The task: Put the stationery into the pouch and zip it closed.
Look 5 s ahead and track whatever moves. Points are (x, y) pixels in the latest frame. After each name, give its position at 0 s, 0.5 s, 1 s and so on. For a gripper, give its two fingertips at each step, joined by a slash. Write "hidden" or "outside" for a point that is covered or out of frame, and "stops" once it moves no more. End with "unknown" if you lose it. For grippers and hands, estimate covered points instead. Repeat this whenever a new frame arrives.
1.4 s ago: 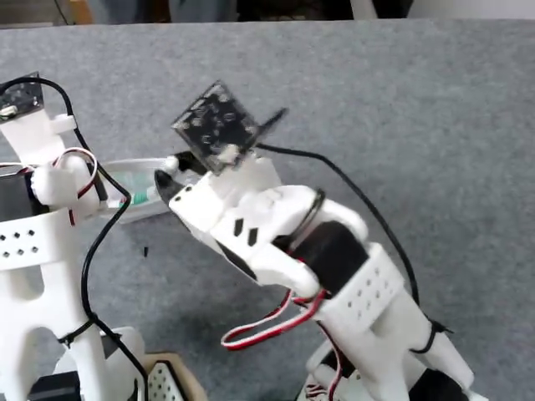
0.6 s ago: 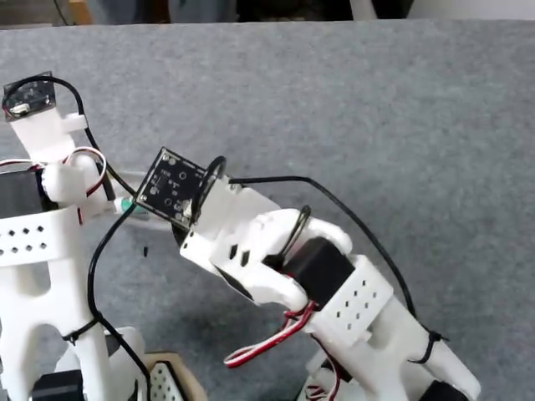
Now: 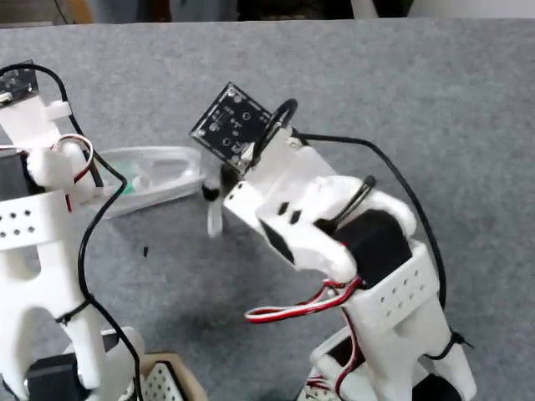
translucent mesh zipper pouch: (147, 181) (161, 179) (174, 177) (182, 176) (182, 176) (182, 176) (182, 176) (182, 176) (182, 176) (182, 174) (185, 167)
green and white glue stick: (132, 185) (144, 185) (156, 185) (163, 185) (163, 185) (163, 185) (163, 185) (163, 185) (163, 185) (164, 183) (167, 176)
left gripper: (99, 185)/(92, 187) (111, 182)/(104, 184) (122, 179)/(116, 180) (130, 177)/(123, 178) stops
right gripper: (209, 194)/(219, 171) (222, 191)/(233, 170) (235, 187)/(246, 168) (242, 184)/(253, 168) (242, 179)/(250, 170) (241, 182)/(250, 171) (240, 186)/(250, 173) (240, 189)/(249, 174) (243, 184)/(250, 174) (249, 166)/(255, 160) (247, 143)/(254, 136)

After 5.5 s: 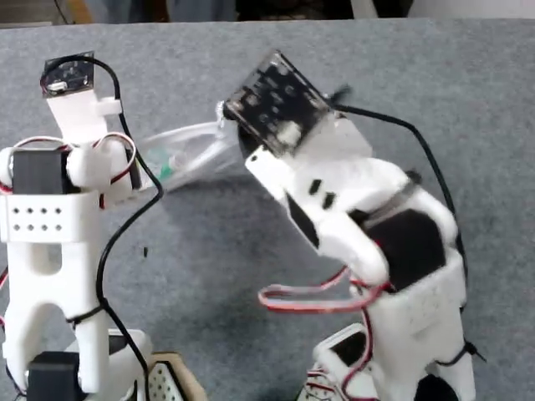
translucent mesh zipper pouch: (192, 159) (196, 157) (213, 164) (230, 175) (242, 165) (263, 124) (288, 152) (269, 135) (260, 149) (272, 139) (294, 134)
green and white glue stick: (171, 166) (171, 164) hidden (223, 195) (235, 189) (267, 146) (287, 171) (270, 150) (260, 165) (269, 158) (301, 157)
blue pen: hidden hidden hidden (255, 209) (265, 199) (295, 154) (308, 188) hidden (279, 184) (293, 176) (315, 164)
left gripper: (130, 176)/(124, 177) (130, 175)/(124, 176) (153, 165)/(124, 175) (182, 150)/(117, 167) (180, 128)/(107, 154) (181, 131)/(109, 154) (242, 188)/(160, 184) (251, 181)/(171, 180) (190, 146)/(118, 165) (205, 161)/(128, 174) (218, 168)/(138, 176)
right gripper: (239, 125)/(246, 118) (234, 117)/(241, 109) (236, 104)/(245, 92) (242, 113)/(249, 102) (275, 94)/(283, 85) (323, 57)/(333, 48) (336, 67)/(345, 58) (298, 102)/(306, 94) (295, 98)/(303, 89) (315, 82)/(324, 74) (341, 75)/(351, 66)

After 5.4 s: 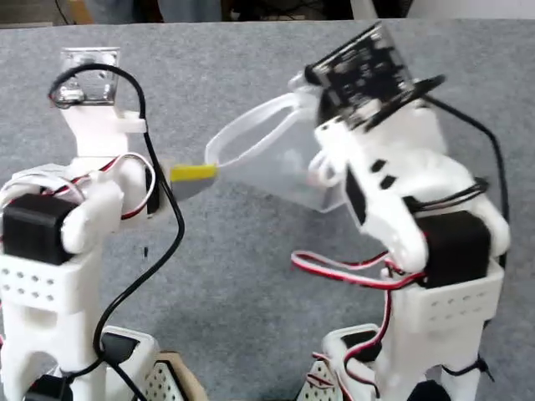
translucent mesh zipper pouch: (288, 150) (284, 139) (279, 127) (298, 134) (251, 150) (251, 190) (246, 210) (244, 217) (243, 217) (244, 212) (245, 187)
green and white glue stick: (316, 174) (288, 160) (260, 147) (269, 153) hidden hidden hidden hidden hidden hidden hidden
blue pen: hidden hidden (286, 160) (299, 170) hidden hidden hidden hidden hidden hidden hidden
left gripper: (217, 170)/(138, 178) (214, 171)/(136, 178) (211, 172)/(134, 179) (210, 171)/(135, 179) (231, 160)/(155, 167) (233, 134)/(159, 144) (227, 143)/(153, 156) (239, 165)/(159, 164) (261, 188)/(174, 168) (274, 184)/(191, 162) (282, 182)/(212, 159)
right gripper: (322, 94)/(331, 85) (335, 77)/(344, 69) (348, 60)/(357, 52) (339, 90)/(347, 83) (277, 121)/(285, 112) (274, 160)/(283, 149) (269, 148)/(278, 138) (265, 139)/(273, 129) (262, 134)/(270, 124) (264, 134)/(273, 124) (274, 137)/(283, 127)

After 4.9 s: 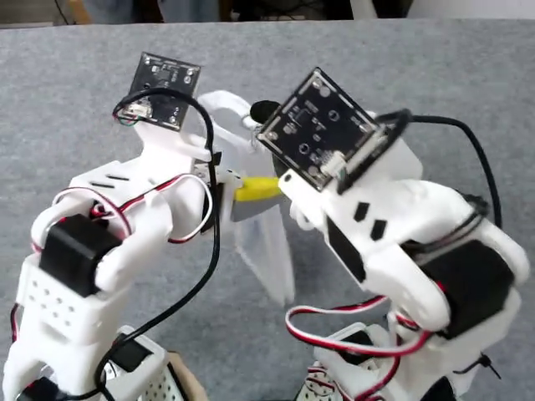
translucent mesh zipper pouch: (247, 192) (235, 169) (222, 145) (251, 175) (261, 191) (249, 188) (262, 188) (257, 188) (239, 186) (229, 181) (233, 170)
green and white glue stick: hidden hidden hidden (269, 211) (250, 200) hidden hidden hidden hidden hidden hidden
blue pen: hidden hidden hidden (229, 194) (267, 234) hidden hidden hidden hidden hidden hidden
left gripper: (286, 185)/(214, 160) (268, 166)/(206, 152) (251, 147)/(199, 144) (209, 147)/(195, 144) (211, 150)/(189, 146) (271, 172)/(209, 160) (278, 165)/(216, 155) (291, 180)/(237, 162) (275, 153)/(219, 143) (267, 137)/(210, 133) (269, 139)/(216, 135)
right gripper: (274, 138)/(283, 127) (275, 136)/(284, 125) (276, 134)/(286, 122) (279, 132)/(288, 120) stops

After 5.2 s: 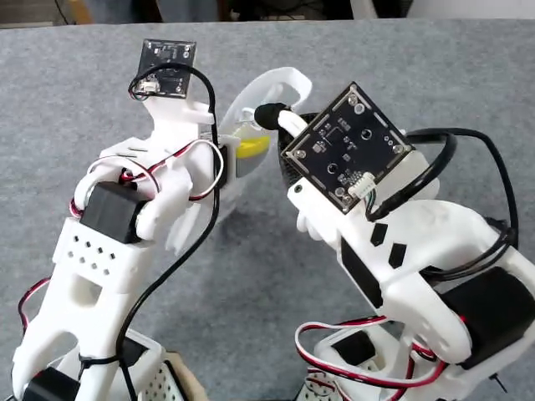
translucent mesh zipper pouch: (234, 165) (231, 162) (239, 171) (247, 180) (239, 180) (236, 183) (231, 185) (222, 194) (210, 208) (205, 213) (206, 211)
left gripper: (270, 140)/(219, 136) (268, 129)/(216, 129) (271, 130)/(216, 128) (274, 131)/(217, 127) (267, 131)/(219, 127) (251, 130)/(225, 128) (239, 129)/(227, 128) (230, 134)/(219, 132) (216, 143)/(205, 141) (211, 148)/(200, 145) (220, 148)/(210, 145)
right gripper: (280, 131)/(290, 119) (282, 130)/(292, 118) (282, 130)/(292, 118) (282, 130)/(292, 118) (280, 131)/(290, 118) (277, 132)/(287, 119) (275, 131)/(285, 119) (280, 119)/(288, 109) (305, 105)/(313, 96) (321, 122)/(332, 110) (288, 157)/(303, 135)

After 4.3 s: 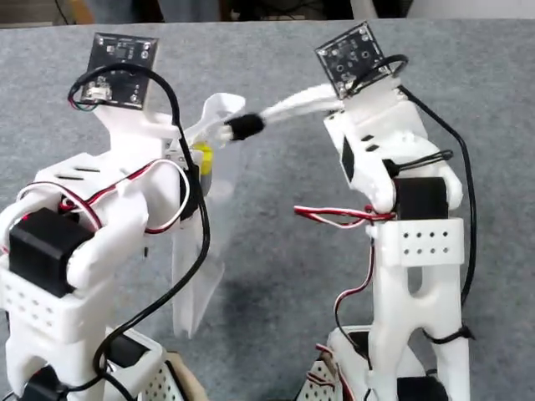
translucent mesh zipper pouch: (204, 213) (206, 212) (207, 211) (211, 209) (211, 211) (211, 211) (209, 209) (217, 213) (217, 213) (215, 221) (214, 221)
left gripper: (207, 148)/(196, 145) (217, 148)/(206, 145) (226, 148)/(216, 145) (229, 150)/(219, 147) (229, 150)/(219, 147) (229, 151)/(219, 148) (219, 153)/(208, 150) (232, 160)/(222, 156) (232, 160)/(222, 156) (231, 167)/(220, 163) (230, 167)/(219, 163)
right gripper: (334, 109)/(344, 100) (301, 143)/(315, 125) (267, 178)/(286, 150) (237, 196)/(255, 165) (232, 184)/(253, 163) (241, 175)/(252, 159) (239, 180)/(265, 143) (240, 165)/(251, 153) (240, 165)/(250, 154) stops

